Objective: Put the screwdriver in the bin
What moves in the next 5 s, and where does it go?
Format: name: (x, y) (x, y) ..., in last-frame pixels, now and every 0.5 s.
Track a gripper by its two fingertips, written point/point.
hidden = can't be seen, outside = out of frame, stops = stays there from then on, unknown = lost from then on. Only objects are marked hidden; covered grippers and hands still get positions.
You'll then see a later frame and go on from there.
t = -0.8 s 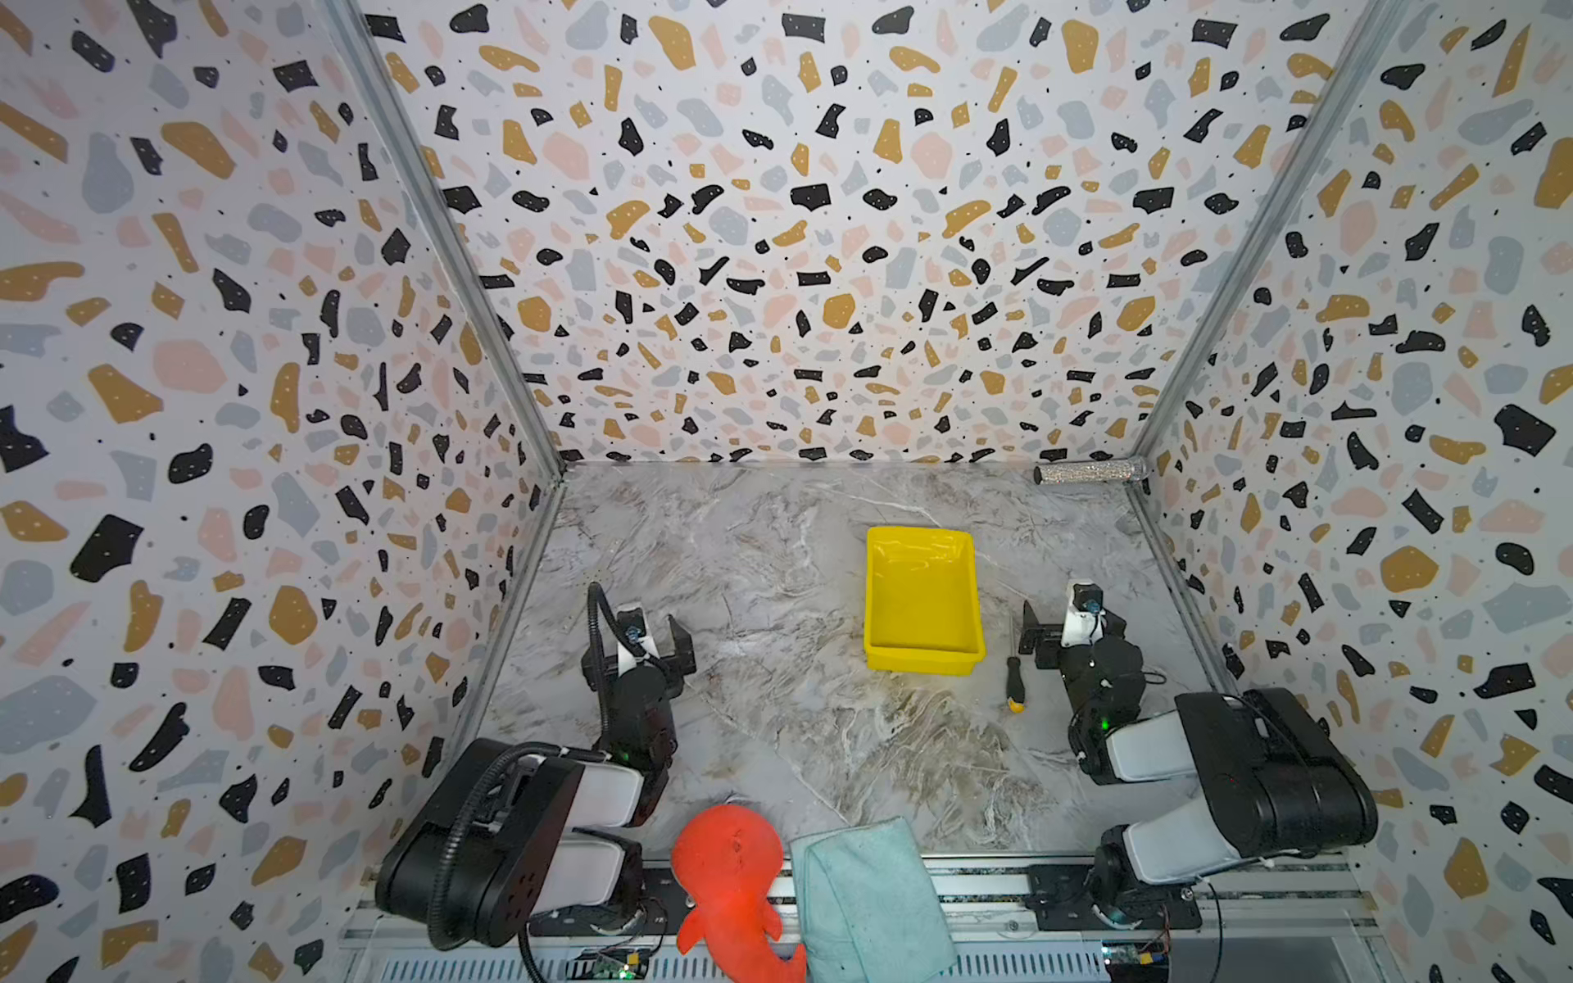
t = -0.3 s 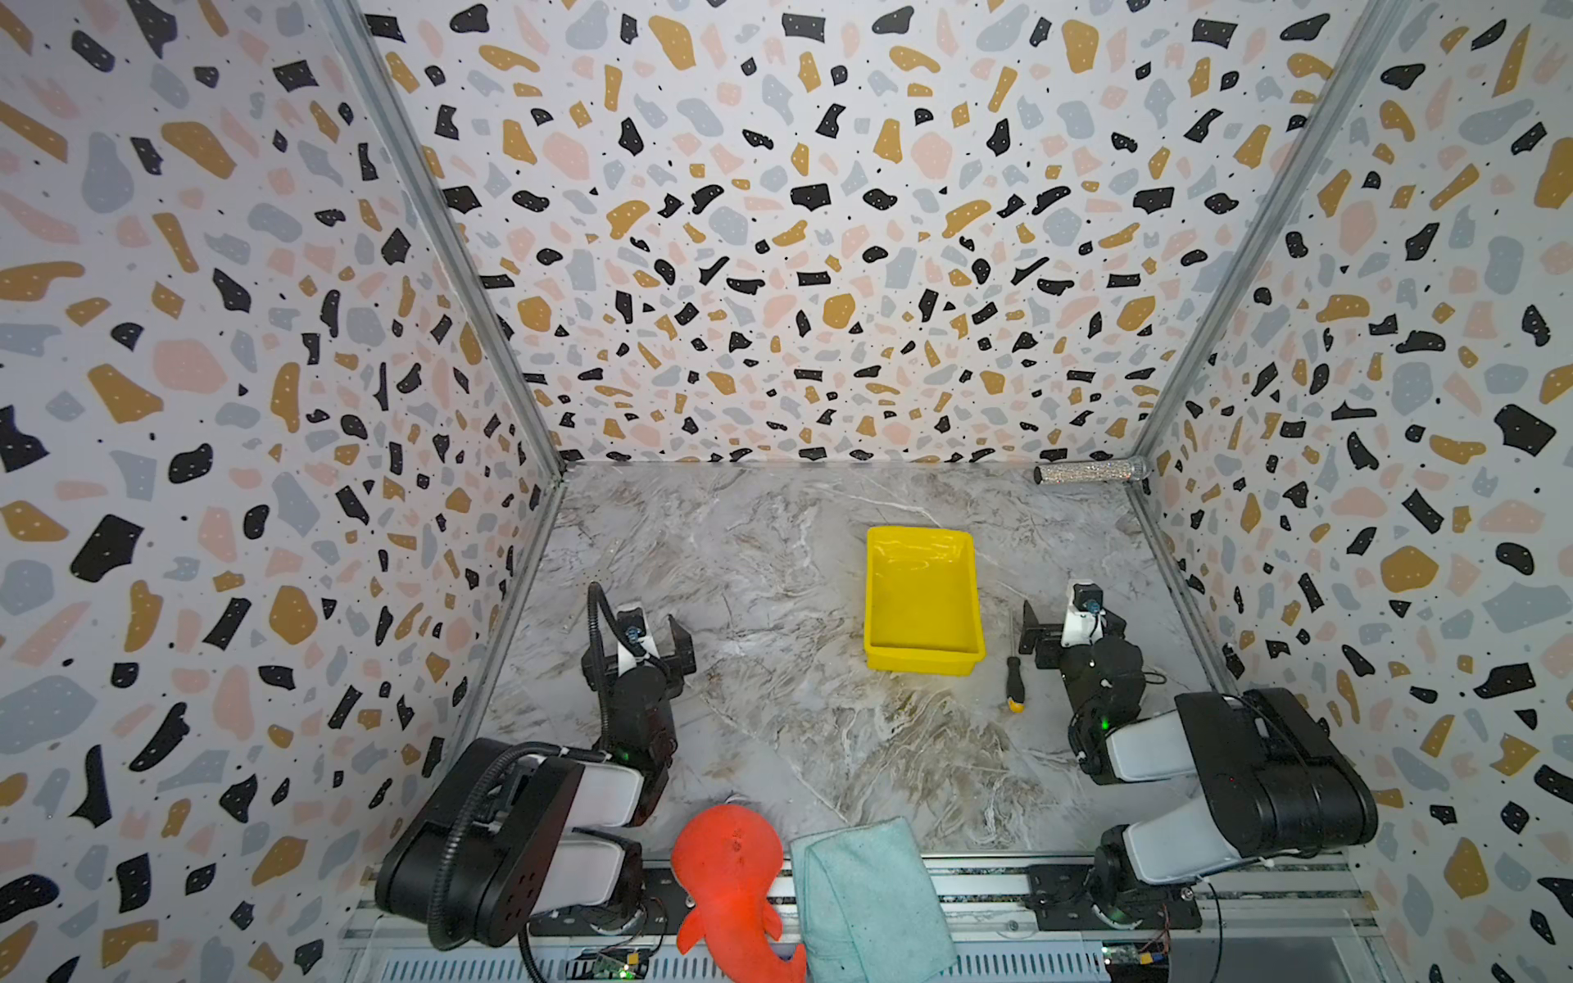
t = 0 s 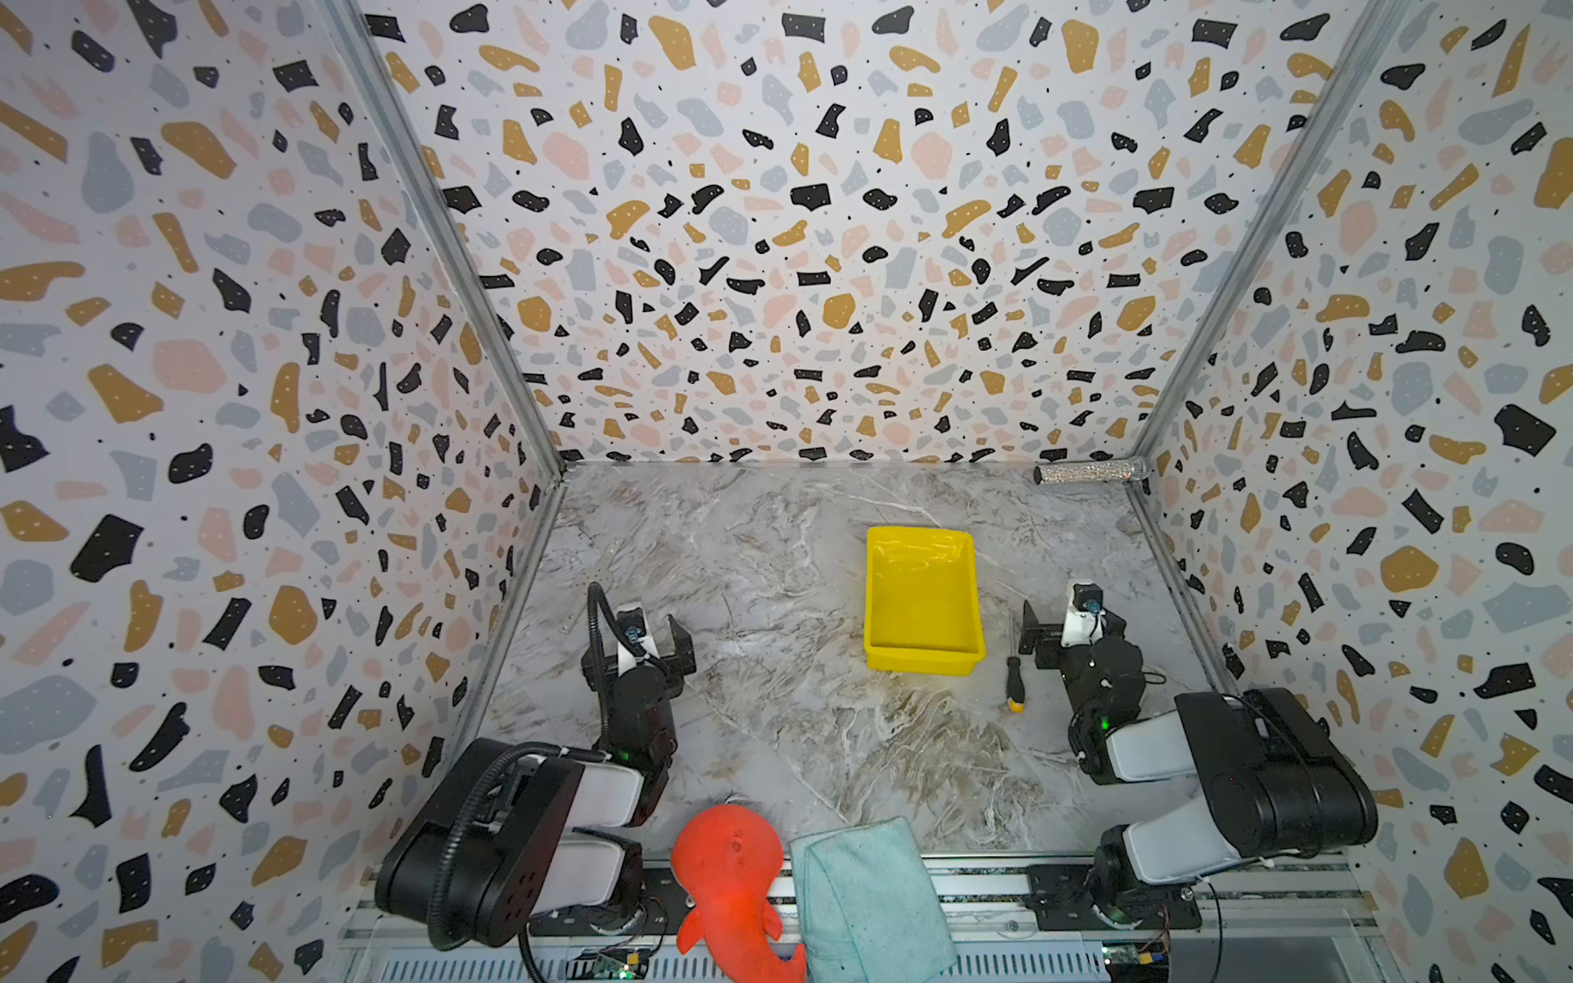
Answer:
left gripper: (595, 624)/(673, 617) (595, 624)/(673, 617) (595, 624)/(673, 617) (595, 624)/(673, 617) (611, 572)/(698, 558) (607, 650)/(687, 624) (609, 668)/(681, 639) (623, 678)/(692, 651) (633, 681)/(700, 656) (636, 681)/(703, 656) (646, 672)/(712, 652)
right gripper: (1027, 600)/(1106, 607) (1027, 600)/(1106, 607) (1027, 600)/(1106, 607) (1033, 596)/(1113, 605) (1039, 572)/(1127, 591) (1040, 648)/(1110, 668) (1019, 664)/(1081, 679) (1006, 677)/(1059, 685) (995, 682)/(1042, 685) (997, 683)/(1028, 683) (1014, 685)/(1032, 688)

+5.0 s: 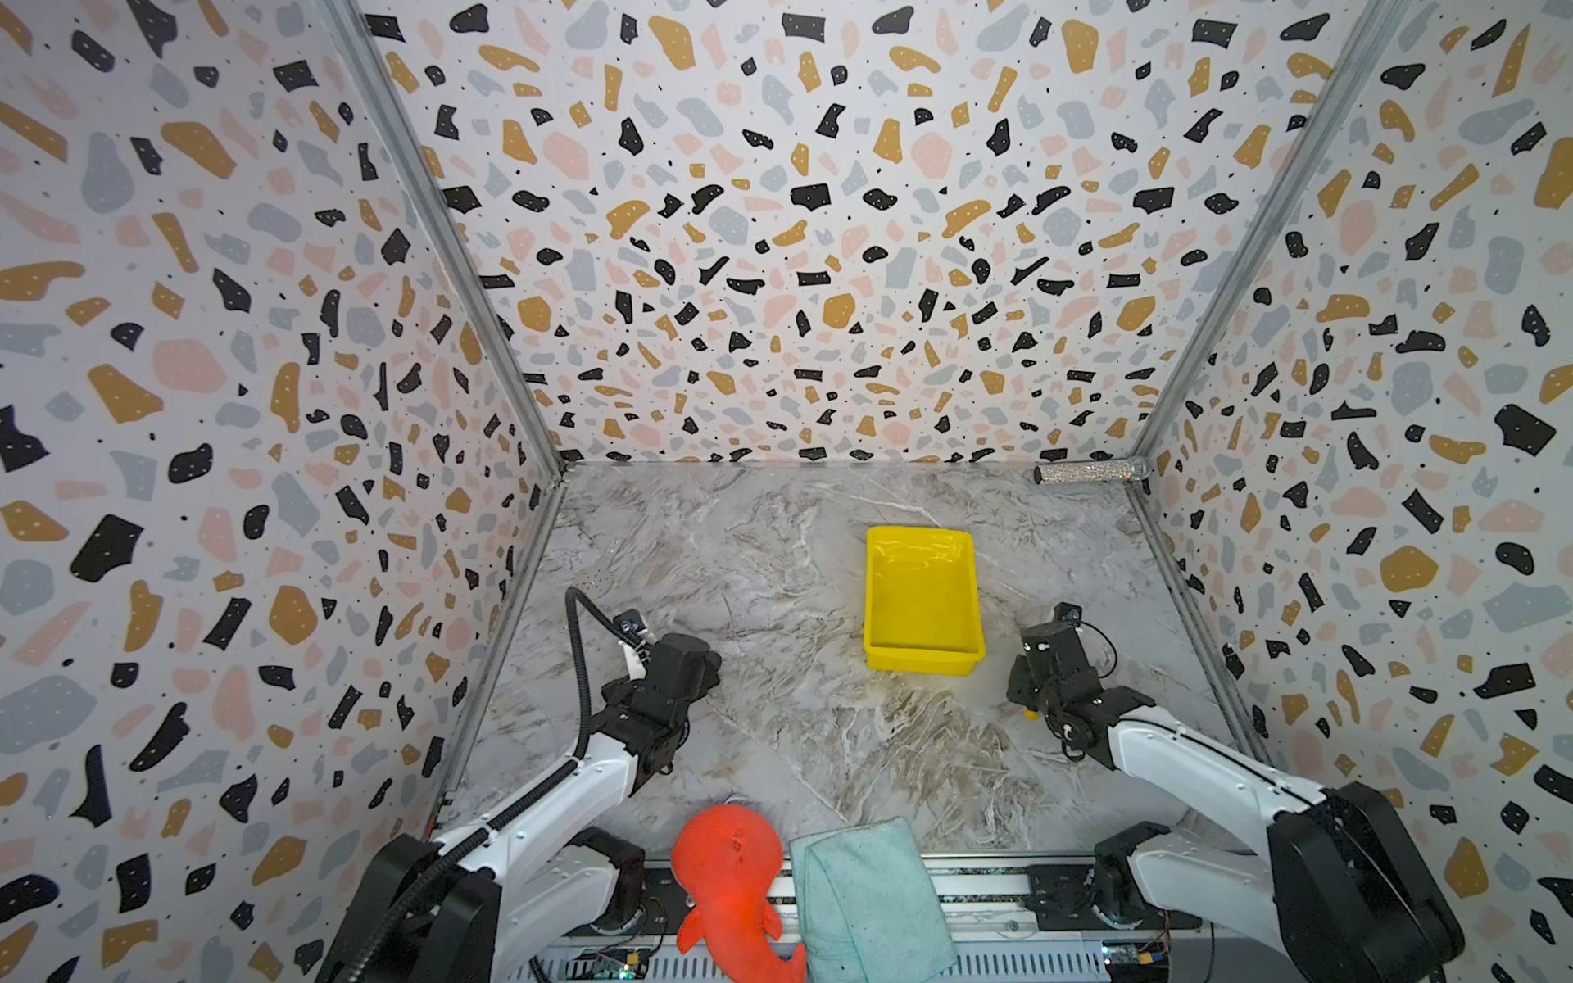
black and yellow screwdriver: (1027, 681) (974, 633) (916, 597) (899, 602) (899, 614) stops
left gripper: (646, 671)/(713, 651) (651, 669)/(716, 650) (654, 668)/(718, 649) (654, 668)/(718, 649) (654, 668)/(718, 649) (654, 668)/(718, 649) (659, 664)/(723, 647) (660, 654)/(726, 639) (628, 614)/(706, 599) (615, 617)/(696, 611) (592, 623)/(671, 616)
right gripper: (1015, 686)/(1032, 688) (961, 640)/(978, 641) (905, 604)/(922, 604) (890, 604)/(911, 602) (918, 577)/(948, 582) (1010, 564)/(1051, 573) (1045, 586)/(1102, 593) (1035, 599)/(1107, 608) stops

